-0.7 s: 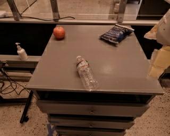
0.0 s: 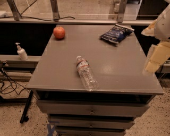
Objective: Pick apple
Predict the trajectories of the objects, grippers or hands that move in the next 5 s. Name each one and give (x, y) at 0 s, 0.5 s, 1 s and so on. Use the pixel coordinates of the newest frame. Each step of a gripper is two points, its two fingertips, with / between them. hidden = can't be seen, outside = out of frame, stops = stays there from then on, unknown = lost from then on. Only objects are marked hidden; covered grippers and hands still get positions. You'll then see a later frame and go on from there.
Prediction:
robot gripper: (147, 73)/(142, 33) (124, 58)/(124, 22) (101, 42)/(106, 11) (91, 38)/(98, 8) (77, 29)/(88, 4) (62, 18)/(78, 0) (47, 12)/(67, 0) (33, 6)/(57, 0) (39, 12)/(59, 0) (53, 21)/(67, 1) (59, 26)/(71, 6)

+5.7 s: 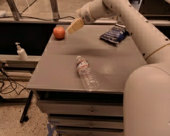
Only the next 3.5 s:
robot gripper: (67, 32)/(77, 11) (63, 34)/(72, 14) (59, 37)/(68, 16) (55, 38)/(64, 18) (50, 37)/(60, 21) (52, 38)/(58, 25) (54, 38)/(57, 28) (56, 37)/(57, 30)

